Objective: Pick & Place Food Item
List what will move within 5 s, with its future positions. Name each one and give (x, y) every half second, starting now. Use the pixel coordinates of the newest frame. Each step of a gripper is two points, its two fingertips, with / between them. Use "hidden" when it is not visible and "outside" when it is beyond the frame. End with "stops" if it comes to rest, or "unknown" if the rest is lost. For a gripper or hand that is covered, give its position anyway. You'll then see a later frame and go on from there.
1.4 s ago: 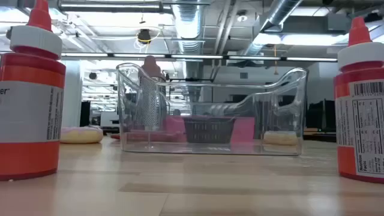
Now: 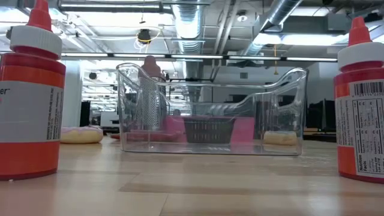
robot's left gripper: outside outside outside outside outside outside outside (90, 34)/(97, 33) (81, 77)/(90, 77) (78, 102)/(92, 104) (79, 119)/(97, 123)

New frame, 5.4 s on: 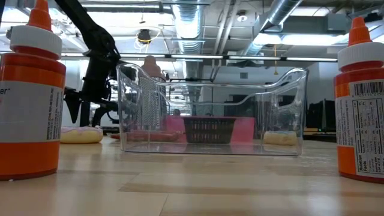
red squeeze bottle with white cap: (88, 132) (88, 132) (85, 121) (82, 109) (88, 83) (116, 45) (164, 44) (190, 72) (184, 87) (186, 87) (187, 104)
robot's left gripper: (74, 122)/(91, 128) (71, 131)/(88, 135) (76, 131)/(88, 134) (78, 128)/(85, 129) (75, 82)/(83, 79) (100, 45)/(104, 36) (165, 43)/(166, 33) (172, 82)/(173, 78) (164, 93)/(162, 90) (167, 93)/(165, 90) (167, 107)/(164, 104)

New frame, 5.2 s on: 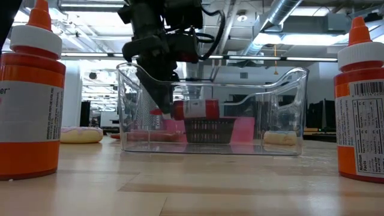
red squeeze bottle with white cap: (188, 110) (189, 116) (184, 133) stops
red squeeze bottle with white cap: hidden hidden hidden hidden hidden hidden hidden hidden hidden (86, 61) (157, 61)
robot's left gripper: (168, 115)/(165, 113) (171, 114)/(168, 111) (179, 81)/(176, 75) (96, 43)/(96, 33) outside/(1, 6) outside outside outside outside (58, 77)/(63, 68) (146, 73)/(148, 68)

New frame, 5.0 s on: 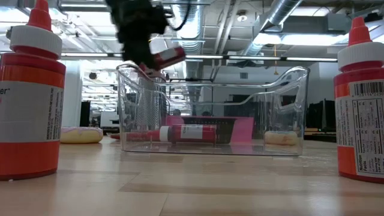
red squeeze bottle with white cap: (162, 61) (200, 64) (196, 79) (193, 95) (190, 110) (186, 123) (183, 136) stops
robot's left gripper: (150, 73)/(151, 68) (185, 76)/(186, 72) (184, 84)/(183, 79) (173, 108)/(172, 104) (167, 117)/(165, 113) (179, 92)/(178, 87) (117, 12)/outside (18, 4)/outside (38, 11)/outside (64, 55)/(6, 6) (64, 46)/outside

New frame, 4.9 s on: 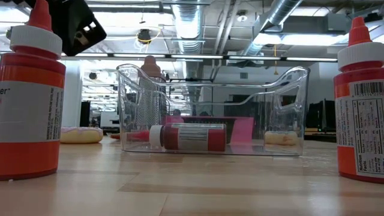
orange-banded squeeze bottle: (31, 101) (31, 101) (34, 90) (83, 53) (156, 66) (191, 92) (175, 106) (167, 111) stops
robot's left gripper: (64, 45)/outside (68, 71)/(17, 32) (62, 70)/(41, 54) (111, 37)/(107, 29) (202, 29)/(203, 18) (197, 86)/(199, 81) (188, 94)/(191, 91) (187, 80)/(193, 71) outside outside outside

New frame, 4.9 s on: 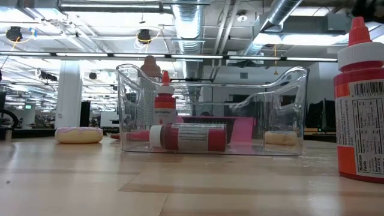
orange-banded squeeze bottle: (365, 109) (365, 109) (359, 110) (352, 109) (274, 28) (249, 68) (235, 101) (237, 113) (238, 117) stops
robot's left gripper: outside outside outside outside outside outside outside outside (141, 2)/outside (148, 9)/(156, 2) (148, 7)/(156, 1)
robot's right gripper: outside outside/(375, 64) (353, 67)/(321, 88) (350, 83)/(331, 92) (265, 1)/(263, 13) (217, 55)/(220, 59) (228, 89)/(232, 92) (222, 87)/(229, 92) (259, 54)/(270, 59) (276, 94)/(289, 99) (277, 117)/(288, 119)

